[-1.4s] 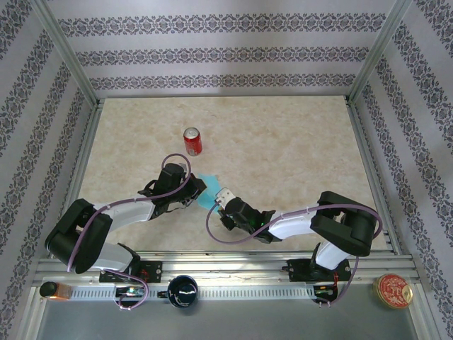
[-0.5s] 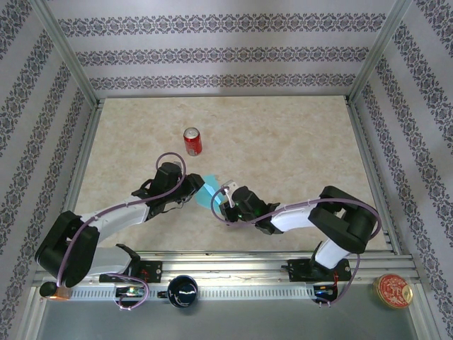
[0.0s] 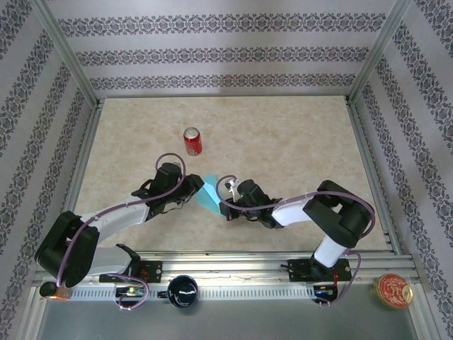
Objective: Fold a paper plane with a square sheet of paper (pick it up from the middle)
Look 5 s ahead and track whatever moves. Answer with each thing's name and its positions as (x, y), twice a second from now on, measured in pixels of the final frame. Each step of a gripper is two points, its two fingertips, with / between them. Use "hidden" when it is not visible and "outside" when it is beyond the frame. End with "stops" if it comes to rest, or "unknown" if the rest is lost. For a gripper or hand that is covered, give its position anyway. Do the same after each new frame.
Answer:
robot's left gripper: (197, 188)/(203, 183) (198, 189)/(203, 184) (199, 191)/(204, 187) (204, 193)/(206, 191) (210, 190)/(211, 189) stops

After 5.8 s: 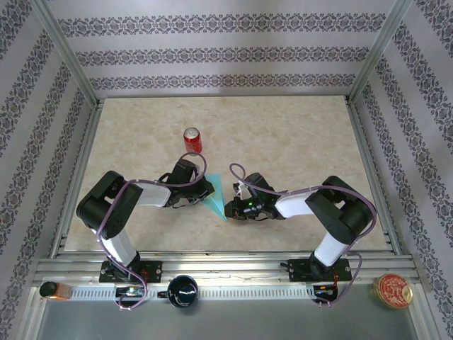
robot's right gripper: (223, 214)/(225, 215) (224, 215)/(226, 216) (225, 217)/(226, 218) (222, 205)/(224, 205) (214, 205)/(214, 205) (217, 210)/(217, 210) (222, 217)/(222, 217) (228, 223)/(229, 224) (218, 203)/(219, 203) (210, 200)/(210, 200) (215, 205)/(215, 205)

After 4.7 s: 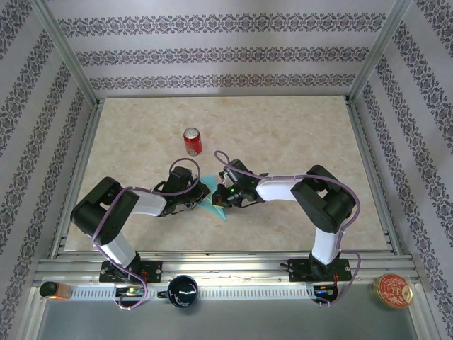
robot's left gripper: (209, 192)/(209, 192) (209, 189)/(210, 188) (216, 194)/(216, 194) (213, 197)/(214, 197) (201, 187)/(202, 186) (191, 178)/(192, 177) (203, 178)/(204, 177) (209, 192)/(210, 192) stops
robot's right gripper: (213, 203)/(213, 203) (216, 206)/(216, 206) (218, 206)/(218, 206) (219, 206)/(219, 207) (219, 207)/(219, 207) (220, 208)/(220, 208) (221, 209)/(222, 209) (222, 209)/(222, 209) (213, 202)/(213, 202) (216, 206)/(216, 207) (229, 221)/(230, 221)

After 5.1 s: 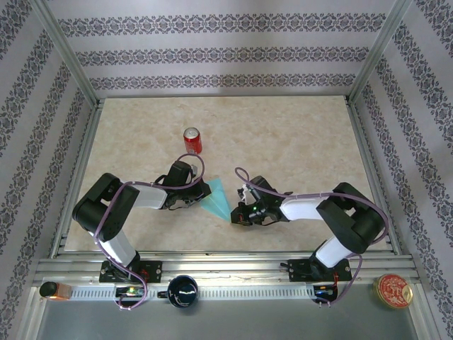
light blue folded paper: (214, 198) (214, 198) (213, 198) (212, 198) (212, 198) (212, 198) (212, 198) (212, 198) (251, 174) (251, 176) (226, 196)
robot's left gripper: (210, 192)/(210, 192) (209, 192)/(209, 191) (207, 192)/(207, 192) (207, 192)/(207, 192) (206, 192)/(206, 192) (206, 192)/(206, 192) (206, 192)/(206, 192) (206, 188)/(210, 185) (193, 170)/(199, 168) (179, 173)/(185, 170) (171, 176)/(178, 173)
robot's right gripper: (231, 222)/(231, 222) (236, 224)/(238, 224) (233, 217)/(237, 220) (232, 219)/(236, 222) (232, 219)/(235, 222) (227, 219)/(230, 221) (224, 215)/(227, 217) (227, 212)/(227, 212) (256, 191)/(256, 191) (267, 192)/(267, 192) (238, 215)/(240, 211)

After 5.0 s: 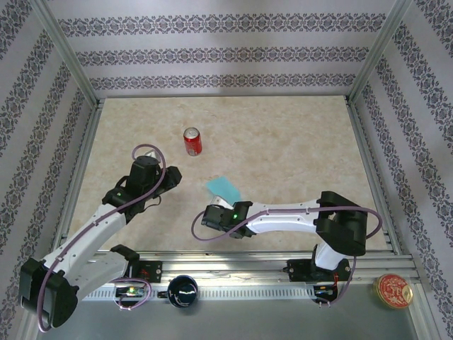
robot's left gripper: (171, 176)/(178, 173) (178, 180)/(184, 177) (194, 185)/(199, 182) (215, 190)/(218, 188) (219, 194)/(220, 193) (220, 194)/(221, 194) (221, 195)/(221, 194) (223, 194)/(223, 194) (223, 195)/(224, 194) (221, 184)/(225, 183) (225, 193)/(227, 192)
robot's right gripper: (237, 215)/(239, 211) (232, 201)/(234, 201) (228, 211)/(229, 212) (224, 210)/(225, 211) (225, 208)/(228, 210) (242, 190)/(249, 196) (239, 194)/(245, 199) (235, 187)/(239, 191) (234, 186)/(236, 188) (243, 186)/(243, 186) (241, 187)/(242, 188)

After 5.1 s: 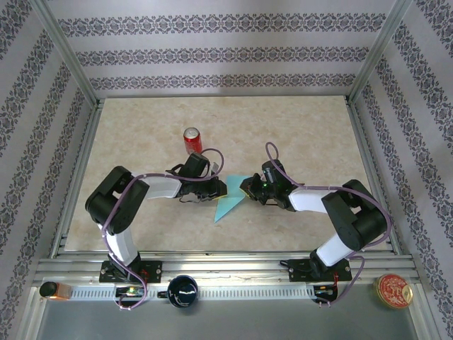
robot's left gripper: (225, 194)/(227, 193) (225, 196)/(228, 195) (226, 187)/(234, 189) (231, 203)/(240, 210) (227, 204)/(235, 210) (228, 203)/(233, 207) (226, 201)/(232, 206) (228, 203)/(230, 204) (228, 203)/(230, 205) (227, 203)/(229, 206) (227, 207)/(227, 207)

